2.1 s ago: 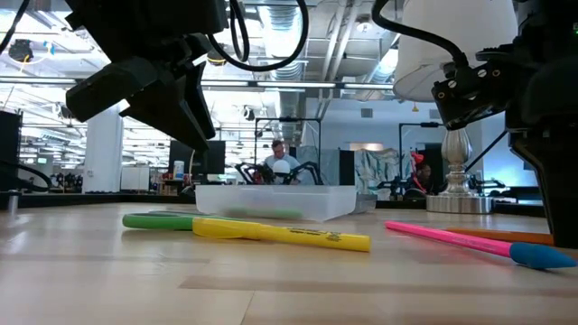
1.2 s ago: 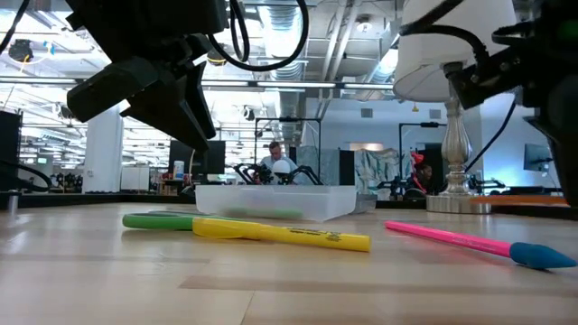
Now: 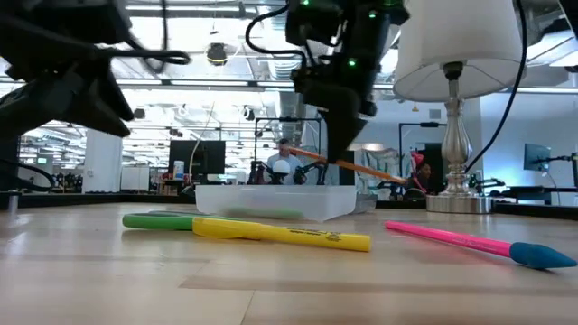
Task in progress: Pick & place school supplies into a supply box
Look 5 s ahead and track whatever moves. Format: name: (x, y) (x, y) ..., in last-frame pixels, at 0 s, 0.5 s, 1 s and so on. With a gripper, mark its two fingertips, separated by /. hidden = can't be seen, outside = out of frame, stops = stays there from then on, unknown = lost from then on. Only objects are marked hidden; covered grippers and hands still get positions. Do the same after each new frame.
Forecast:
orange pencil: (346, 165) (294, 141) (285, 166) hidden hidden hidden hidden hidden hidden hidden hidden
robot's left gripper: (132, 119)/(128, 131) (134, 108)/(132, 119) (134, 108)/(132, 119) (134, 108)/(132, 118) (142, 99)/(141, 110) (145, 96)/(144, 107) (157, 78)/(156, 89) (167, 79)/(165, 90) (192, 86)/(190, 97) (211, 131)/(206, 140) (247, 135)/(233, 137)
robot's right gripper: (333, 161)/(333, 161) (284, 135)/(284, 135) (278, 163)/(278, 163) (281, 164)/(285, 166) (282, 150)/(285, 151) (273, 94)/(274, 95) (274, 52)/(274, 52) (284, 5)/(281, 4) outside outside outside

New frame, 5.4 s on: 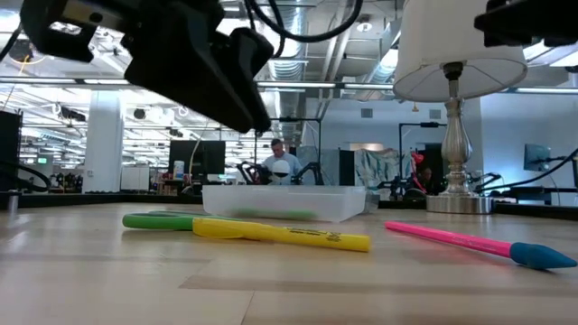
yellow highlighter: (281, 235) (285, 235) (289, 235) (289, 235) (289, 235) (288, 235) (287, 235) (287, 236) (287, 236) (284, 226) (286, 205)
robot's left gripper: (264, 128)/(250, 129) (264, 171)/(249, 175) (280, 233)/(267, 241) (272, 238)/(259, 245) (272, 238)/(258, 246) (272, 238)/(259, 246) (267, 241)/(257, 246) (259, 246)/(253, 249) (255, 247)/(252, 249) (257, 243)/(253, 245) (275, 202)/(272, 204)
robot's right gripper: (487, 19)/(477, 21) (494, 9)/(485, 12) (495, 8)/(486, 11) (495, 8)/(486, 11) (495, 8)/(486, 11) (496, 9)/(486, 12) stops

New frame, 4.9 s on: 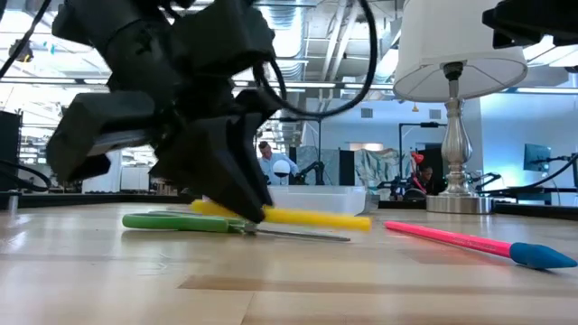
yellow highlighter: (281, 216) (308, 163) (293, 179) (288, 184) hidden hidden hidden hidden hidden hidden hidden
robot's left gripper: (266, 215)/(263, 217) (299, 162)/(297, 165) (284, 179)/(283, 181) (284, 182)/(283, 184) (281, 175)/(279, 180) (277, 163)/(273, 171) (265, 117)/(260, 124) (224, 97)/(219, 109) (202, 105)/(193, 116) (198, 103)/(188, 115) (198, 103)/(188, 115)
robot's right gripper: (496, 13)/(486, 16) (496, 13)/(486, 16) (496, 13)/(486, 16) (497, 18)/(487, 21) (497, 18)/(487, 21) (496, 18)/(486, 21) (496, 18)/(486, 22) (493, 12)/(483, 17) (454, 70)/(449, 77) (413, 95)/(408, 105) (418, 143)/(419, 163)

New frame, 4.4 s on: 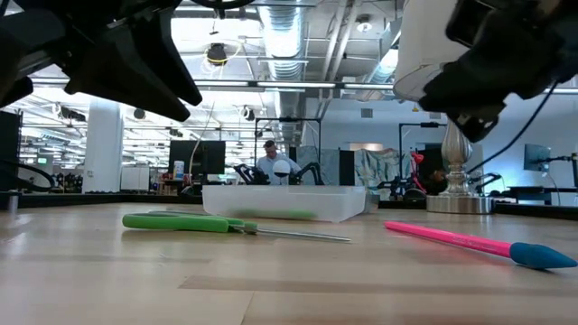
pink pencil with blue eraser cap: (480, 244) (480, 244) (480, 244) (480, 244) (485, 245) (491, 245) (492, 245) (492, 245) (493, 243) (495, 238) (507, 233)
robot's right gripper: (425, 96)/(420, 105) (413, 115)/(410, 139) (419, 179)/(421, 189) (421, 227)/(424, 228) (428, 232)/(432, 233) (446, 241)/(449, 240) (436, 232)/(439, 233) (432, 231)/(437, 234) (439, 234)/(443, 235) (440, 225)/(441, 221) (443, 225)/(445, 221)

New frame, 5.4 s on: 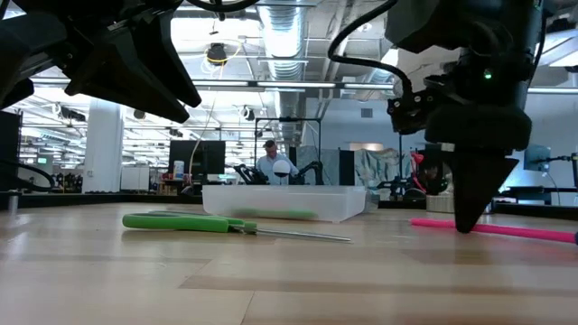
pink pencil with blue eraser cap: (513, 231) (524, 231) (518, 231) (514, 231) (510, 231) (511, 231) (512, 230) (513, 226) (514, 223) (432, 162) (347, 136)
robot's right gripper: (468, 231)/(470, 227) (511, 237)/(510, 232) (510, 235)/(510, 234) (500, 234)/(499, 233) (501, 235)/(499, 234) (502, 235)/(501, 234) (512, 235)/(512, 235) (509, 234)/(509, 233) (509, 232)/(509, 232) (462, 163)/(462, 163) (343, 134)/(343, 134)

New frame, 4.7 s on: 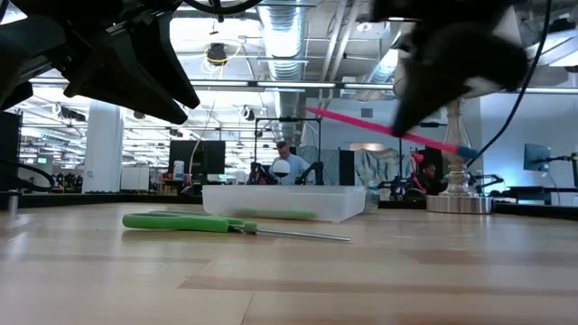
pink pencil with blue eraser cap: (391, 132) (317, 139) (297, 165) (294, 201) (294, 210) stops
robot's left gripper: (195, 106)/(185, 118) (191, 109)/(181, 122) (183, 115)/(173, 127) (183, 115)/(173, 128) (180, 140)/(168, 151) (216, 184)/(205, 193) (244, 182)/(230, 189) (235, 193)/(218, 198) (239, 221)/(222, 228) (235, 215)/(219, 222) (182, 200)/(167, 206)
robot's right gripper: (398, 135)/(398, 135) (305, 134)/(306, 134) (294, 163)/(295, 163) (293, 173)/(298, 172) (301, 131)/(303, 130) (406, 85)/(398, 81) (526, 39)/(508, 35) (522, 31)/(506, 27) stops

